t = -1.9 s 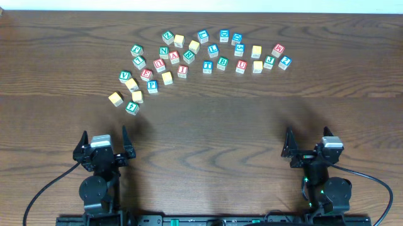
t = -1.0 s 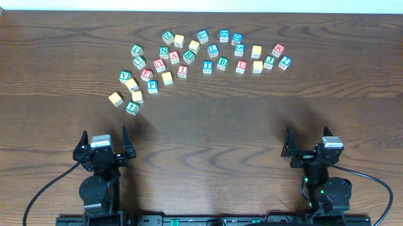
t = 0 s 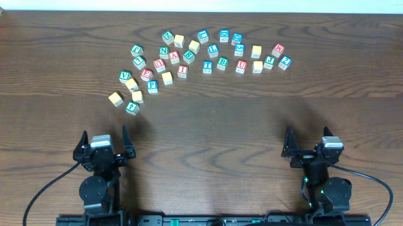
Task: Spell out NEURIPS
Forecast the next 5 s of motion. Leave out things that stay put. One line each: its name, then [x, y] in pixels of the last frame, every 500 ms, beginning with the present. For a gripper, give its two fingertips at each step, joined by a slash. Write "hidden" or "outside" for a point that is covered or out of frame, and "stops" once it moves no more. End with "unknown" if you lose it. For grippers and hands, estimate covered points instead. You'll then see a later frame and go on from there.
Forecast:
robot's left gripper: [87, 131]/[123, 128] [87, 131]/[123, 128] [87, 131]/[123, 128] [87, 131]/[123, 128] [87, 131]/[123, 128] [87, 131]/[123, 128] [87, 131]/[123, 128] [87, 131]/[123, 128] [87, 131]/[123, 128] [90, 130]/[125, 128] [94, 118]/[129, 119]

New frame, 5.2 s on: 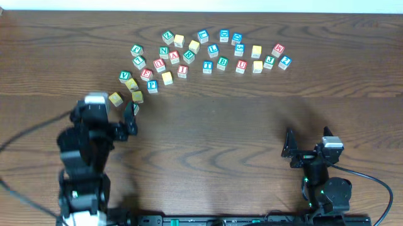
robot's left gripper: [95, 100]/[130, 103] [105, 79]/[137, 80] [111, 59]/[142, 61] [109, 58]/[141, 61] [107, 59]/[139, 60] [97, 39]/[132, 37] [102, 34]/[135, 31] [111, 40]/[143, 36] [118, 56]/[148, 46] [127, 59]/[156, 50] [136, 66]/[164, 58]
robot's right gripper: [289, 128]/[323, 127] [289, 128]/[323, 127] [289, 127]/[322, 126] [278, 127]/[312, 118] [278, 81]/[313, 71] [273, 48]/[306, 39] [267, 39]/[298, 33] [264, 46]/[293, 41] [262, 46]/[291, 42] [268, 44]/[298, 44] [268, 44]/[299, 45]

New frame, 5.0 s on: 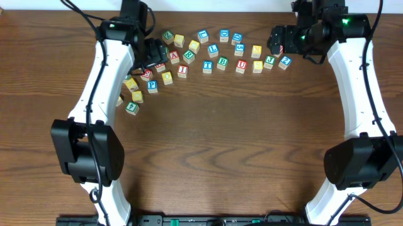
robot's left gripper: [136, 66]/[164, 58] [142, 64]/[171, 56] [140, 64]/[167, 56] [138, 64]/[166, 56] [138, 64]/[165, 57] [126, 61]/[153, 54] [122, 59]/[148, 54] [124, 63]/[149, 58] [128, 50]/[152, 44] [150, 41]/[172, 37] [156, 40]/[176, 37]
robot's right gripper: [268, 44]/[299, 45] [268, 44]/[299, 45] [271, 44]/[298, 47] [263, 47]/[281, 49] [250, 49]/[270, 50] [249, 49]/[272, 50] [248, 50]/[272, 51] stops

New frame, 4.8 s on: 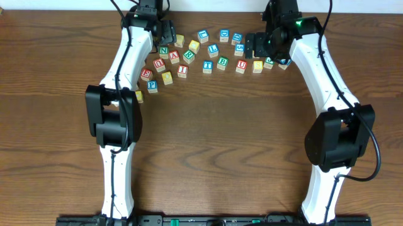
green N letter block: [164, 53] hidden hidden hidden hidden hidden hidden hidden [167, 83] [173, 96] [181, 113]
robot's left gripper: [153, 38]/[174, 34] [157, 44]/[176, 41] [158, 43]/[175, 41] [161, 53]/[174, 52] [163, 53]/[172, 52] [164, 54]/[171, 53] [160, 37]/[167, 36] [162, 43]/[170, 42] [166, 75]/[174, 76] [167, 102]/[175, 102] [180, 114]/[188, 114]

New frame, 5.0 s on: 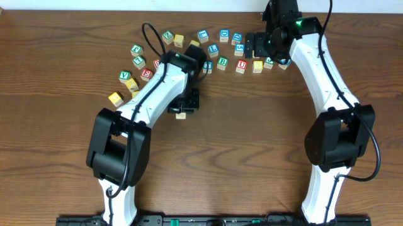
green N letter block: [181, 113] [181, 113] [182, 114] [182, 114] [179, 112] [177, 110] [177, 108] [188, 107] hidden hidden hidden
robot's left gripper: [180, 114]/[188, 114] [179, 116]/[186, 116] [180, 116]/[189, 115] [179, 116]/[190, 115] [181, 114]/[189, 114] [179, 113]/[187, 114] [178, 106]/[186, 107] [189, 107]/[196, 108] [195, 103]/[203, 104] [191, 104]/[199, 106] [189, 102]/[197, 104]

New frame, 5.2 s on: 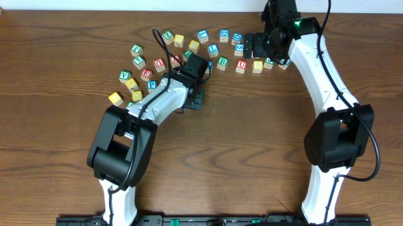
robot's left gripper: [187, 101]/[195, 103] [187, 99]/[195, 101] [186, 99]/[197, 101] [187, 100]/[195, 101] [186, 99]/[196, 101] [185, 99]/[197, 102] [187, 94]/[202, 97] [183, 84]/[199, 87] [159, 77]/[177, 78] [135, 56]/[154, 54] [126, 54]/[145, 52]

